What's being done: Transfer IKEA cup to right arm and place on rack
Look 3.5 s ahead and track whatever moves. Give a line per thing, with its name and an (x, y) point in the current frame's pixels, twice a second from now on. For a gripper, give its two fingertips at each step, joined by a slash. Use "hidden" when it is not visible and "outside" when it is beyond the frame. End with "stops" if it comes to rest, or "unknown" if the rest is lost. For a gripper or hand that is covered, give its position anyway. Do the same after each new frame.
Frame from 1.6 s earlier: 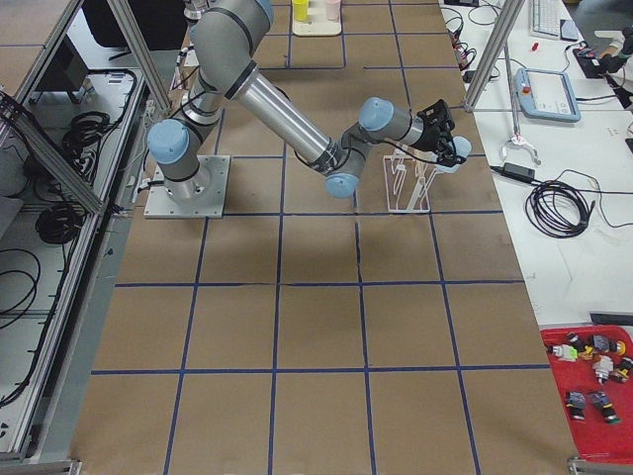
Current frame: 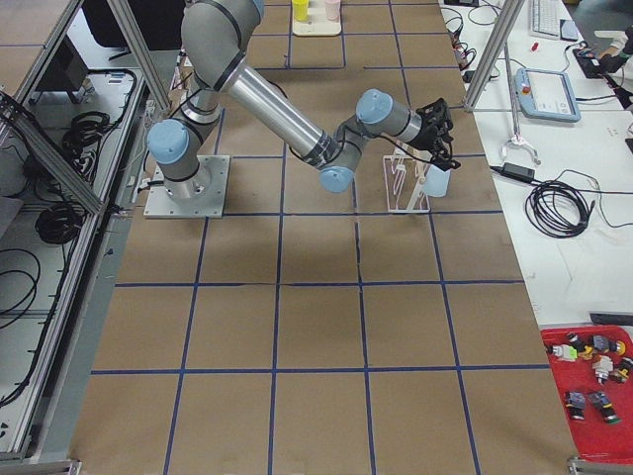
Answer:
robot's right gripper: (452, 142)/(459, 167) (440, 120)/(445, 145) (402, 91)/(406, 114) (365, 61)/(365, 82) (352, 48)/(353, 66) stops

